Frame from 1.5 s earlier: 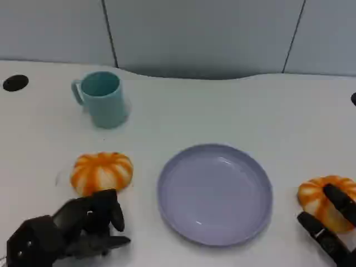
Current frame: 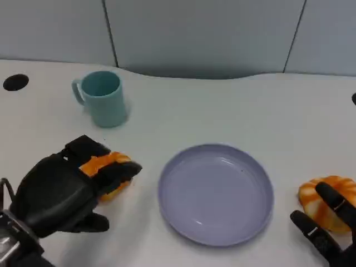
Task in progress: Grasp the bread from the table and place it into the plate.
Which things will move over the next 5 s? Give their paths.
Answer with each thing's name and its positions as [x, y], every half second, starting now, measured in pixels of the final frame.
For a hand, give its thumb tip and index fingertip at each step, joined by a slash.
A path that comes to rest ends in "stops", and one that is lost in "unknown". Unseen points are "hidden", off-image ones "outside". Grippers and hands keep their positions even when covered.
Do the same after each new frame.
orange striped bread: [102, 174] [102, 173] [103, 171] [104, 166] [104, 165] [108, 168] [114, 169] [129, 157] [164, 154] [184, 165] [188, 177]
left robot hand: [106, 224]/[139, 167] [106, 212]/[135, 157] [105, 200]/[131, 147] [106, 188]/[127, 144] [108, 183]/[125, 148] [111, 184]/[127, 154] [115, 186]/[130, 158] [129, 179]/[141, 148] [160, 179]/[174, 147] [178, 188]/[201, 157] [182, 195]/[217, 166]

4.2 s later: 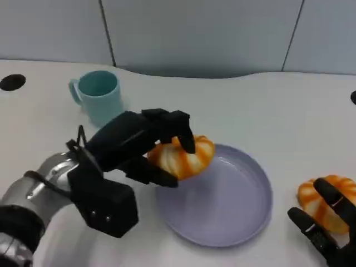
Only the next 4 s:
orange striped bread: [181, 157] [186, 169] [190, 182] [195, 194] stops
left robot hand: [175, 184]/[191, 151] [179, 190]/[207, 160] [183, 197]/[223, 169] [187, 204]/[239, 178] [169, 201]/[216, 165] [124, 204]/[163, 156] [112, 220]/[143, 173] [109, 238]/[132, 196] [107, 249]/[126, 210]

